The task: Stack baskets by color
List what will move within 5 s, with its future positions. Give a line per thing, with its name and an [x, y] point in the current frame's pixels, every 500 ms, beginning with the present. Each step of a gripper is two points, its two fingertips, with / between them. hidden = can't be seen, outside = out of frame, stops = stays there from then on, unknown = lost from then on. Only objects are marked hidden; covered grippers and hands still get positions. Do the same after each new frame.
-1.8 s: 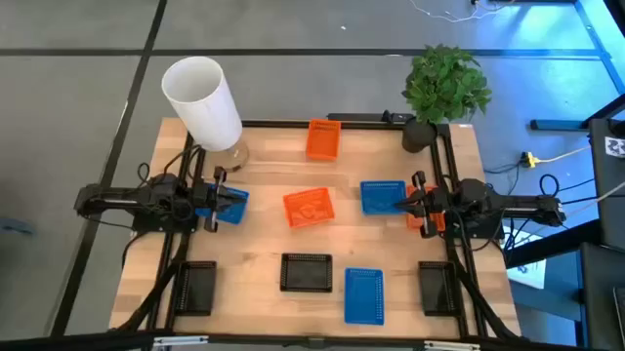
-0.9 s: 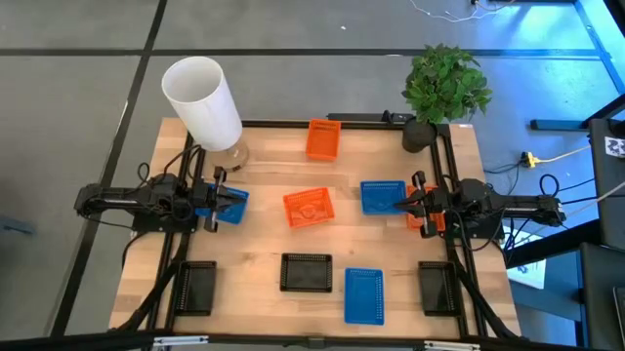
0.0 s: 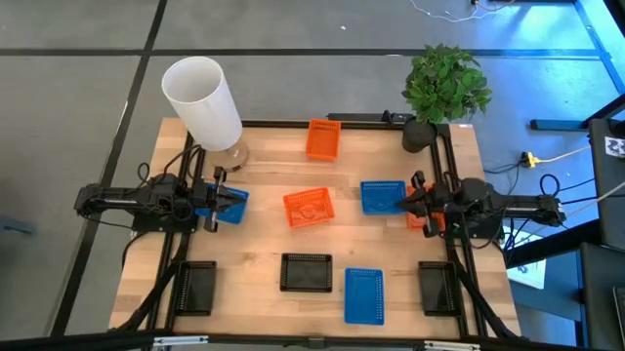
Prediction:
orange plastic basket: [309, 208] [309, 208] [309, 208] [309, 208] [309, 208] [309, 208] [309, 208] [310, 202] [314, 176] [319, 150] [323, 128]
robot's left gripper: [245, 201]/[245, 201] [245, 201]/[245, 201] [245, 201]/[245, 201] [245, 196]/[245, 196] [246, 189]/[246, 189] [250, 179]/[250, 179] [249, 181]/[249, 181] [249, 181]/[249, 181] [249, 181]/[249, 181] [249, 181]/[249, 181] [248, 172]/[248, 172]
robot's right gripper: [395, 204]/[394, 203] [400, 184]/[400, 184] [376, 189]/[376, 189] [359, 194]/[360, 187] [346, 213]/[343, 201] [334, 226]/[330, 215] [328, 229]/[324, 219] [326, 230]/[322, 221] [321, 218]/[321, 218] [309, 176]/[309, 176] [322, 139]/[323, 139]

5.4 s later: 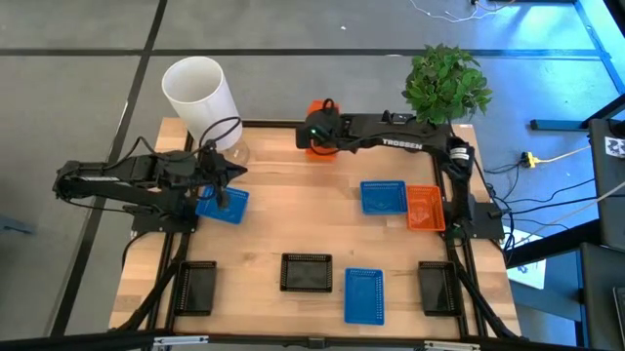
orange plastic basket: [323, 124] [324, 123] [327, 128] [330, 134] [330, 135] stops
robot's right gripper: [317, 134]/[317, 134] [318, 133]/[318, 133] [318, 138]/[318, 138] [322, 142]/[322, 142] [321, 142]/[323, 142] [324, 138]/[325, 138] [323, 144]/[324, 143] [321, 144]/[323, 144] [313, 139]/[313, 139] [329, 185]/[329, 185] [336, 214]/[336, 214]

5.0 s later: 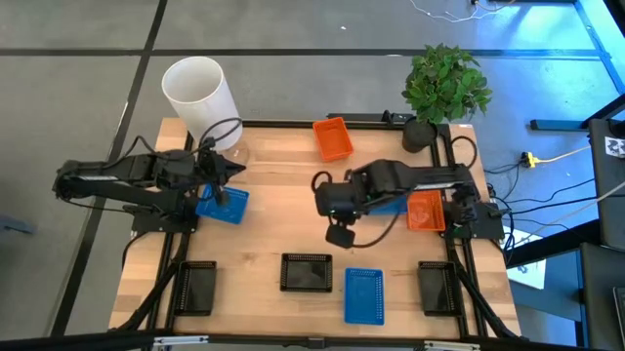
blue plastic basket: [222, 204] [222, 204] [222, 204] [222, 204] [222, 204] [222, 204] [222, 204] [222, 204] [228, 202] [250, 193] [273, 180]
robot's left gripper: [247, 167]/[247, 167] [238, 171]/[238, 171] [234, 193]/[234, 193] [234, 196]/[234, 196] [232, 195]/[235, 199] [241, 207]/[245, 211] [244, 208]/[249, 212] [245, 206]/[249, 210] [245, 212]/[248, 215] [255, 217]/[255, 217] [276, 193]/[276, 193]
robot's right gripper: [336, 214]/[336, 214] [338, 193]/[338, 193] [339, 189]/[339, 189] stops

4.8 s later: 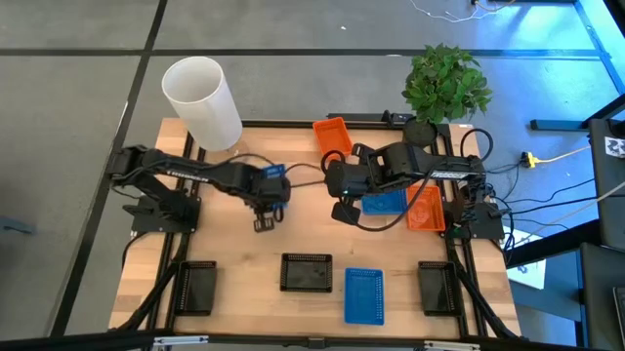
blue plastic basket: [271, 187] [275, 169] [279, 150] [279, 145] stops
robot's left gripper: [272, 206]/[272, 206] [280, 180]/[280, 180] [280, 167]/[280, 167] [281, 163]/[281, 163] [280, 159]/[281, 163] [274, 149]/[276, 154] [271, 155]/[273, 159] stops
robot's right gripper: [339, 185]/[339, 185] [338, 185]/[338, 185] [338, 183]/[338, 183] [337, 183]/[337, 183] [337, 184]/[337, 184] [339, 189]/[339, 189] [358, 173]/[358, 173] [387, 198]/[388, 197] [380, 211]/[383, 204] [380, 219]/[381, 212] [384, 217]/[384, 210]

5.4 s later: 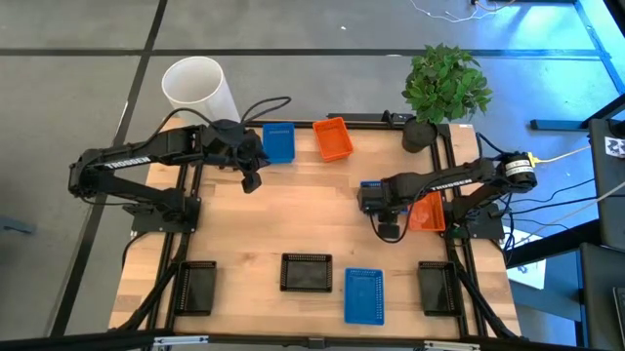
blue plastic basket: [383, 197] [377, 193] [342, 164] [316, 164] [301, 164] [301, 163] [302, 163] stops
robot's left gripper: [270, 158]/[271, 163] [268, 158]/[270, 163] [258, 153]/[260, 158] [259, 153]/[259, 159] [275, 166]/[272, 170] [283, 170]/[282, 172] [286, 164]/[285, 166] [288, 173]/[287, 176] stops
robot's right gripper: [383, 217]/[384, 210] [366, 203]/[366, 202] [333, 169]/[333, 168] [308, 175]/[308, 175] [307, 181]/[306, 180] [313, 179]/[313, 179] stops

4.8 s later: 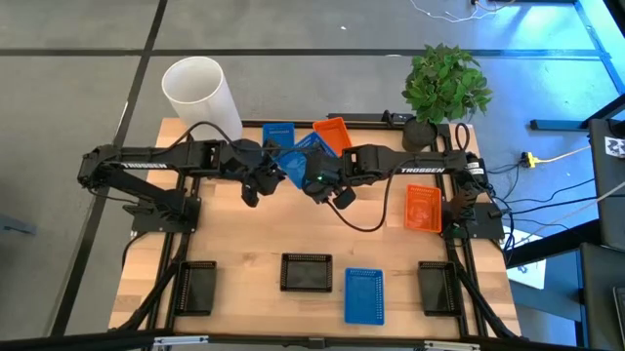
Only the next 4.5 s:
blue plastic basket: [306, 161] [308, 162] [310, 163] [310, 163] [302, 157] [284, 136] [280, 136] [280, 138] stops
robot's left gripper: [287, 174]/[286, 176] [289, 173]/[288, 176] [292, 175]/[291, 178] [291, 177]/[291, 177] [286, 176]/[286, 176] [279, 156]/[279, 156] stops
robot's right gripper: [316, 176]/[315, 176] [316, 177]/[316, 176] [317, 178]/[316, 178] [316, 178]/[316, 178] [319, 172]/[317, 168] [336, 160]/[335, 155] stops

